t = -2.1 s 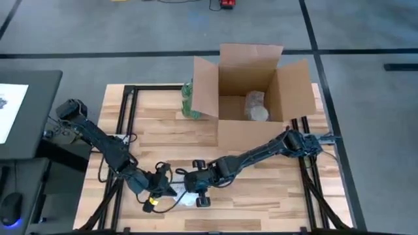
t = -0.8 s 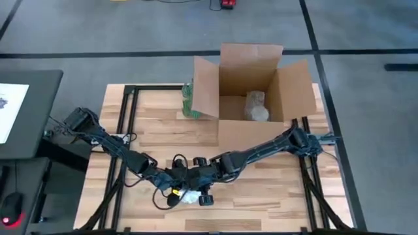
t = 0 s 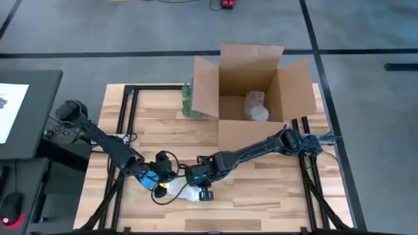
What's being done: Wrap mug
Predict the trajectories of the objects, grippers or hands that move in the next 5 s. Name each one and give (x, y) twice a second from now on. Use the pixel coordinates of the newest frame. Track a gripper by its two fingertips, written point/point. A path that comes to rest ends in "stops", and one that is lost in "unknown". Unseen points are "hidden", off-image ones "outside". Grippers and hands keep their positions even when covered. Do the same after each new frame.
left gripper: (180, 175)/(180, 178) (184, 180)/(183, 183) (179, 183)/(178, 187) (168, 185)/(168, 188) (158, 188)/(158, 190) (160, 188)/(159, 190) (172, 178)/(173, 180) (175, 177)/(176, 178) stops
right gripper: (185, 180)/(185, 185) (181, 180)/(181, 186) (179, 182)/(179, 187) (178, 183)/(179, 188) (178, 184)/(179, 189) (178, 185)/(179, 189) (178, 181)/(180, 185) (181, 180)/(182, 184) stops

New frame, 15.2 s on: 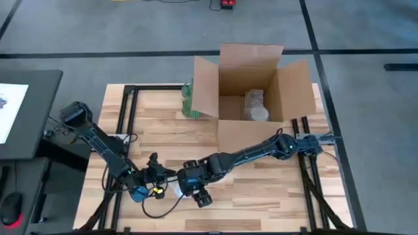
bubble-wrapped mug: (184, 183) (184, 181) (184, 180) (184, 182) (183, 184) (199, 142) (229, 107) (249, 95) (246, 101) (248, 112) (238, 115)
cardboard box: (251, 98) (251, 98) (251, 98) (251, 98) (251, 98) (251, 98) (251, 98) (251, 99) (252, 100) (263, 112) (253, 110)
bubble-wrapped white cup: (257, 107) (257, 107) (257, 107) (257, 107) (257, 107) (257, 107) (257, 107) (257, 107) (257, 110) (266, 125) (260, 124)
left gripper: (178, 172)/(178, 174) (178, 172)/(178, 174) (177, 174)/(177, 176) (173, 171)/(173, 173) (168, 168)/(168, 170) (175, 170)/(175, 171) (176, 166)/(176, 168) stops
right gripper: (178, 181)/(182, 188) (178, 179)/(181, 186) (178, 180)/(181, 185) (181, 182)/(184, 187) (185, 185)/(188, 189) (209, 152)/(209, 157) (230, 110)/(231, 114) (244, 93)/(247, 97) (242, 98)/(244, 102) (242, 108)/(245, 112) (232, 108)/(234, 115)

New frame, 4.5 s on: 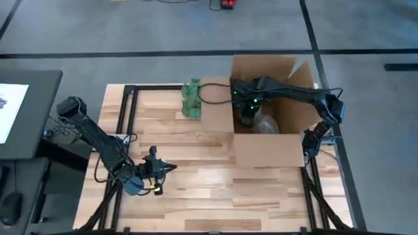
bubble-wrapped mug: (248, 112) (238, 115) (237, 117) (236, 119) (236, 119) (236, 119) (236, 119) (236, 119) (236, 119) (236, 119) (237, 123)
cardboard box: (263, 112) (253, 110) (254, 110) (255, 110) (255, 110) (255, 110) (255, 110) (255, 110) (255, 110) (255, 109) (257, 117)
left gripper: (177, 166)/(177, 167) (177, 166)/(177, 167) (177, 166)/(177, 167) (177, 166)/(177, 167) (177, 166)/(177, 167) (179, 167)/(179, 168) (180, 168)/(180, 169) (189, 153)/(189, 156) (202, 138)/(202, 143) (212, 124)/(212, 128) (213, 122)/(214, 124)
right gripper: (242, 108)/(245, 112) (232, 108)/(234, 115) (234, 102)/(237, 110) (246, 91)/(250, 100) (287, 66)/(292, 73) (288, 62)/(291, 68) (288, 57)/(291, 62) (278, 120)/(279, 123) (264, 177)/(265, 179) (254, 212)/(255, 214) (250, 215)/(251, 217)

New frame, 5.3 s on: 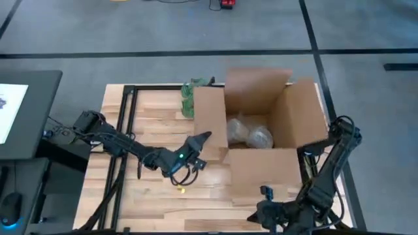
bubble-wrapped mug: (237, 129) (234, 138) (221, 138) (219, 140) (217, 143) (213, 152) (211, 154) (210, 151) (207, 150) (204, 148) hidden
cardboard box: (260, 130) (255, 134) (239, 132) (236, 138) (235, 139) (233, 145) (231, 149) (227, 147) (221, 144) (215, 142) (212, 142)
bubble-wrapped white cup: (259, 137) (258, 147) (243, 148) (242, 151) (241, 152) (239, 158) (237, 159) (235, 157) (232, 156) (229, 155) (223, 156)
left gripper: (211, 131)/(212, 133) (202, 135)/(203, 137) (187, 131)/(187, 133) (184, 134)/(184, 136) (182, 140)/(183, 142) (179, 151)/(179, 153) (174, 153)/(174, 155) (170, 147)/(172, 153) (164, 142)/(169, 153) (159, 136)/(167, 153) (174, 139)/(180, 156)
right gripper: (247, 219)/(248, 221) (248, 223)/(248, 225) (254, 214)/(254, 216) (268, 208)/(269, 210) (274, 180)/(277, 180) (272, 172)/(275, 170) (271, 172)/(276, 167) (266, 170)/(274, 164) (260, 169)/(270, 161) (254, 168)/(266, 159) (244, 161)/(250, 157)

